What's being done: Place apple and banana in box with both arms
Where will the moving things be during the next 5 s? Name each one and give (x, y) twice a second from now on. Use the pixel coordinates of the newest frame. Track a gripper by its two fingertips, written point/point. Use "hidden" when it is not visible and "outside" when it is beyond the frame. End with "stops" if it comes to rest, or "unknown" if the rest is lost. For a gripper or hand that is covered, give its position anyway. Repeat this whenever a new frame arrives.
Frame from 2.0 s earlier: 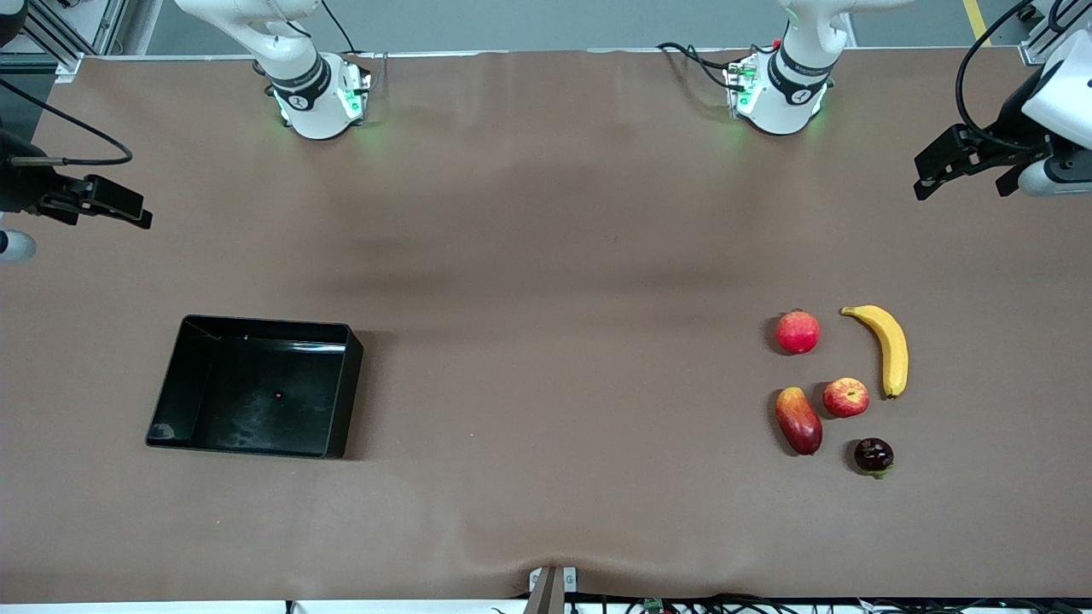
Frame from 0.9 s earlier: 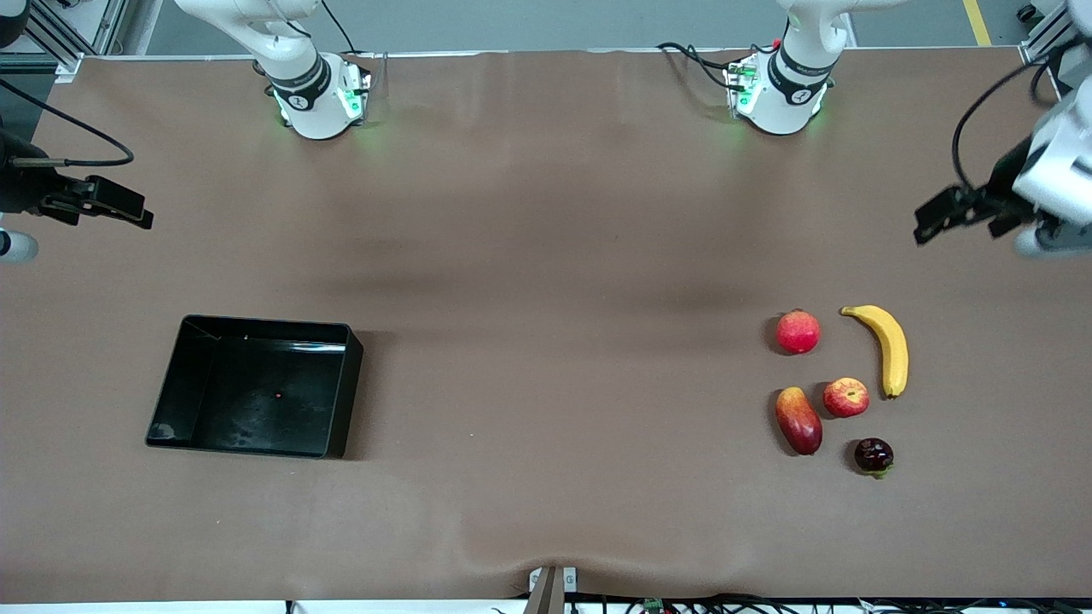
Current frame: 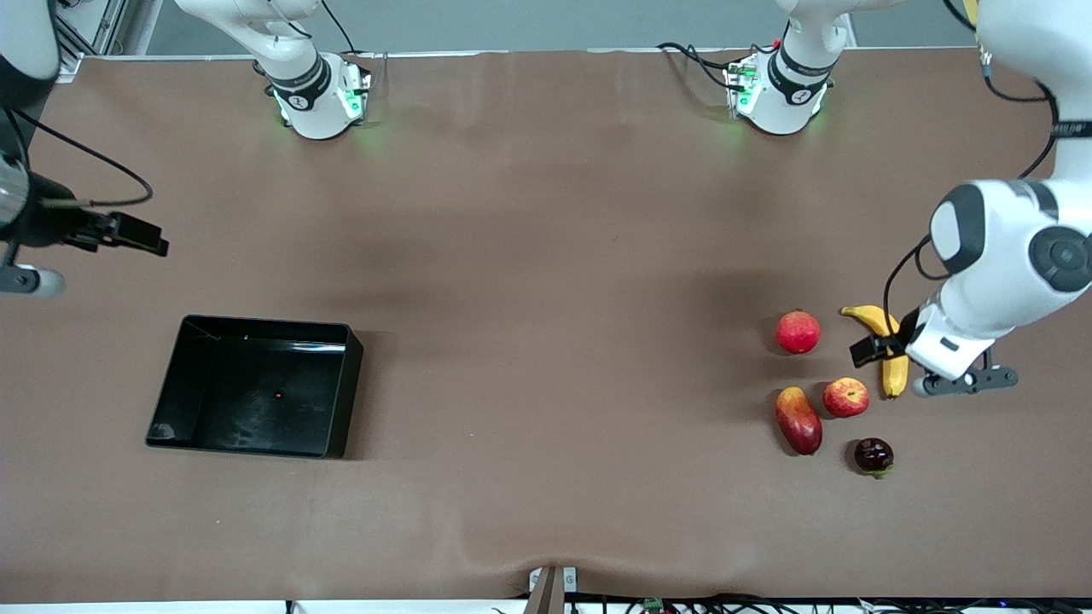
black box: (256, 385) (256, 385) (256, 385) (256, 385) (256, 385) (257, 386) (262, 384) (293, 363) (412, 345) (527, 339) (585, 327)
red-yellow apple: (846, 397) (846, 397) (846, 397) (846, 397) (847, 397) (863, 387) (877, 378) (881, 371) (902, 353) (893, 342) (869, 334)
robot's left gripper: (858, 365)/(909, 358) (838, 393)/(886, 387) (825, 402)/(870, 397) (824, 399)/(867, 393) (828, 398)/(862, 393) (854, 386)/(895, 383) (849, 370)/(894, 371) (852, 363)/(899, 365) (871, 343)/(921, 345) (867, 332)/(918, 334) (846, 326)/(895, 326)
robot's right gripper: (100, 246)/(164, 250) (123, 287)/(179, 295) (139, 329)/(191, 334) (148, 370)/(196, 373) (160, 375)/(204, 378) (170, 378)/(205, 381) (185, 385)/(187, 385) (211, 368)/(212, 368) (327, 350)/(329, 350) (450, 337)/(452, 337) (509, 319)/(510, 319)

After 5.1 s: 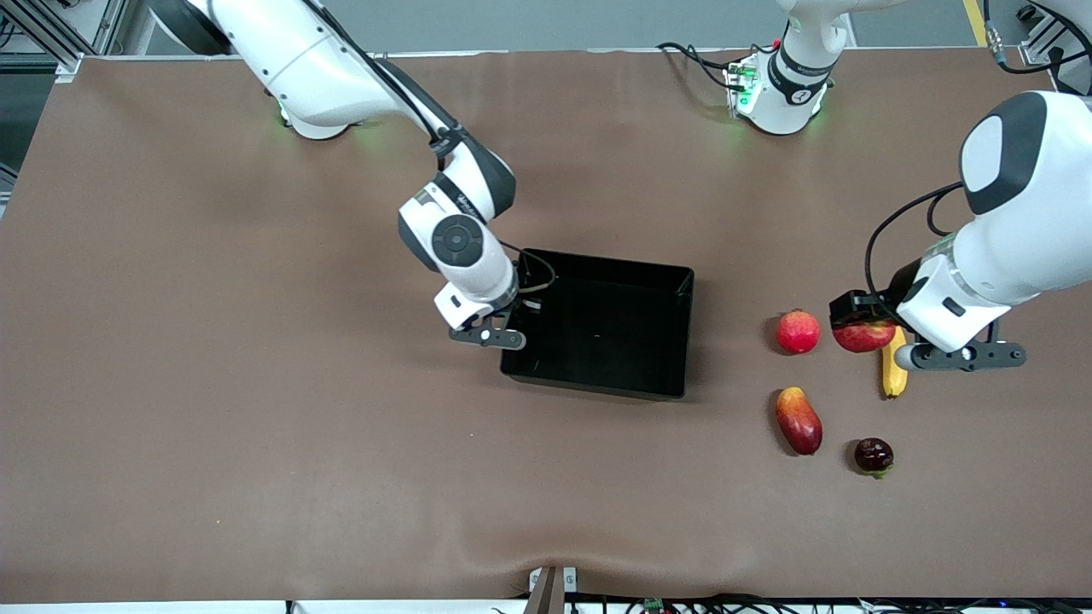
red-yellow apple: (863, 333) (816, 312) (779, 301) (733, 287) (703, 299) (674, 312) (654, 317) (643, 321) stops
robot's left gripper: (835, 324)/(882, 323) (788, 307)/(833, 300) (756, 298)/(800, 286) (704, 285)/(744, 269) (671, 293)/(707, 277) (651, 314)/(685, 299) (628, 316)/(661, 303) (624, 323)/(656, 310) (623, 335)/(663, 319) (711, 331)/(760, 311) (837, 348)/(885, 336)
robot's right gripper: (515, 317)/(517, 317) (521, 320)/(540, 322) (497, 333)/(542, 340) (392, 352)/(443, 358) (269, 359)/(322, 354) (198, 332)/(255, 328) (138, 269)/(203, 266) (104, 242)/(171, 239) (96, 228)/(163, 223) (86, 224)/(153, 222) (68, 222)/(134, 222)

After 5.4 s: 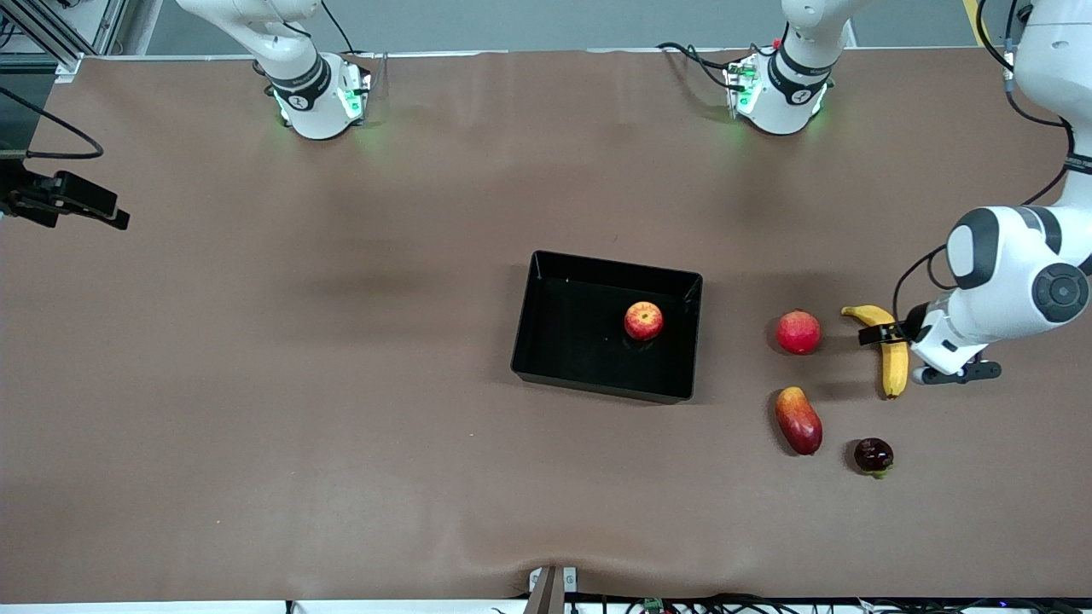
yellow banana: (887, 345) (891, 343) (896, 344) (873, 333) (790, 310) (697, 299) (625, 302) (596, 312) (583, 318) stops
robot's left gripper: (864, 341)/(908, 336) (885, 342)/(922, 338) (889, 343)/(907, 342) (870, 330)/(890, 329) (782, 309)/(803, 304) (691, 297)/(710, 290) (620, 300)/(638, 292) (589, 310)/(606, 302) (573, 308)/(590, 302) (568, 318)/(590, 310) (601, 351)/(648, 331)
robot's right gripper: (59, 220)/(124, 222) (54, 220)/(119, 223) (50, 220)/(116, 223) (35, 219)/(101, 224) (29, 218)/(96, 223) (26, 218)/(93, 223) (28, 218)/(95, 223) stops

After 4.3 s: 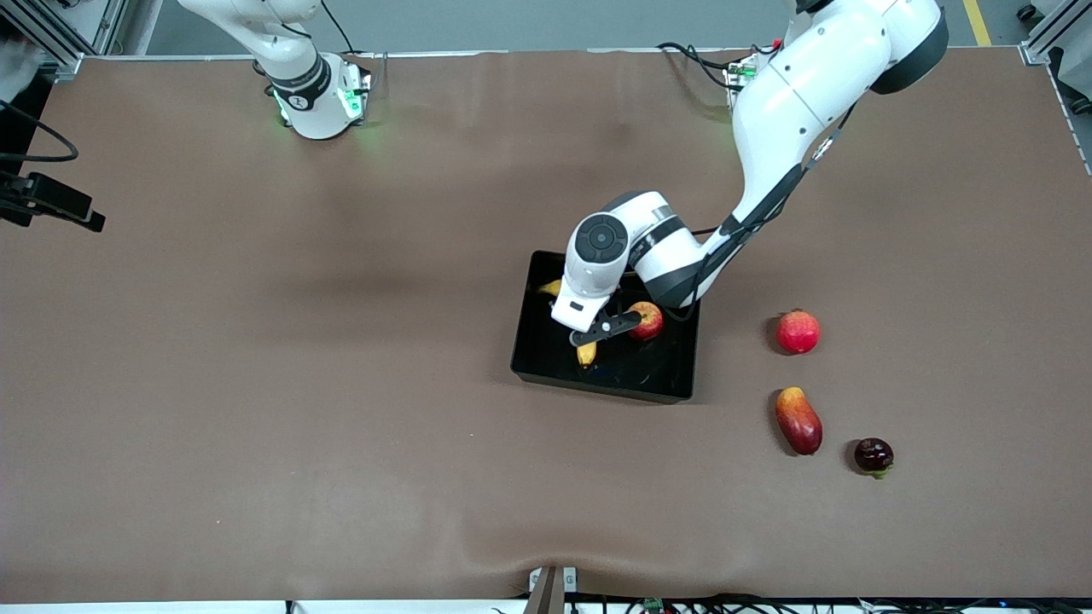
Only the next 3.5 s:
robot's left gripper: (572, 314)/(589, 308) (565, 335)/(604, 320) (676, 346)/(729, 325) (831, 313)/(891, 293) (932, 244)/(1010, 231) (954, 201)/(1034, 190) (938, 180)/(1013, 173) (933, 176)/(1008, 169)

